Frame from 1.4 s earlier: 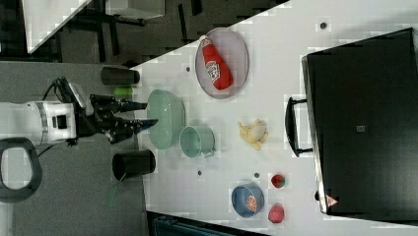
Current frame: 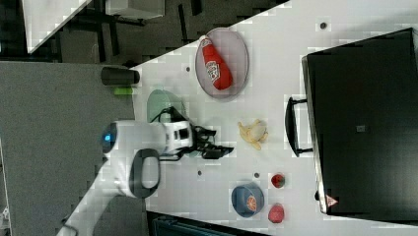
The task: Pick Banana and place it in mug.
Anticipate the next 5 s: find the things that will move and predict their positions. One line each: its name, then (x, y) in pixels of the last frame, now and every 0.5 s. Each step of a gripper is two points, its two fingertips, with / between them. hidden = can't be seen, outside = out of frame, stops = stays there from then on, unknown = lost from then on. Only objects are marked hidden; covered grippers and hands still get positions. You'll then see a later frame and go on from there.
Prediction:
yellow peeled toy banana: (253, 133) (253, 133) (244, 135) (234, 136) (220, 137) (177, 136) (153, 149) (161, 154) (172, 158) (180, 154) (188, 145)
black robot gripper: (217, 133)/(233, 149) (242, 129)/(257, 144) (237, 132)/(249, 144) (232, 135)/(241, 143) (221, 138)/(227, 143) (179, 138)/(184, 142) (157, 151)/(162, 155) (164, 156)/(169, 159) (174, 159)/(178, 162) (167, 151)/(174, 157) (152, 137)/(164, 149)

